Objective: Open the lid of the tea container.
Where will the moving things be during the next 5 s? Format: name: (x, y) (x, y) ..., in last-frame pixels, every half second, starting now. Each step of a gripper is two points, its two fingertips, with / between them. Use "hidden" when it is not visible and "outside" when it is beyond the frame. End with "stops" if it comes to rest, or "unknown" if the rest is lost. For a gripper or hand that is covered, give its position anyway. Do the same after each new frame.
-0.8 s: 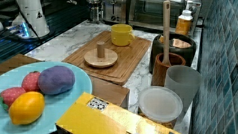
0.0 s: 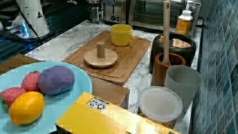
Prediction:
round wooden lid with peg handle: (101, 56) (101, 56) (101, 56) (101, 56) (101, 56) (101, 56) (102, 57) (102, 57) (105, 53) (109, 41) (113, 29)
black robot gripper: outside outside outside (84, 22)/(108, 22) (86, 35)/(109, 35) (87, 48)/(110, 47) (91, 52)/(109, 52) (95, 55)/(108, 54) (99, 51)/(110, 51) (103, 40)/(114, 39) (108, 28)/(118, 27)

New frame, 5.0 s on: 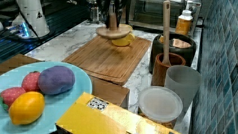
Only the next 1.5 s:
round wooden lid with peg handle: (113, 29) (114, 17) (114, 5) (115, 0)

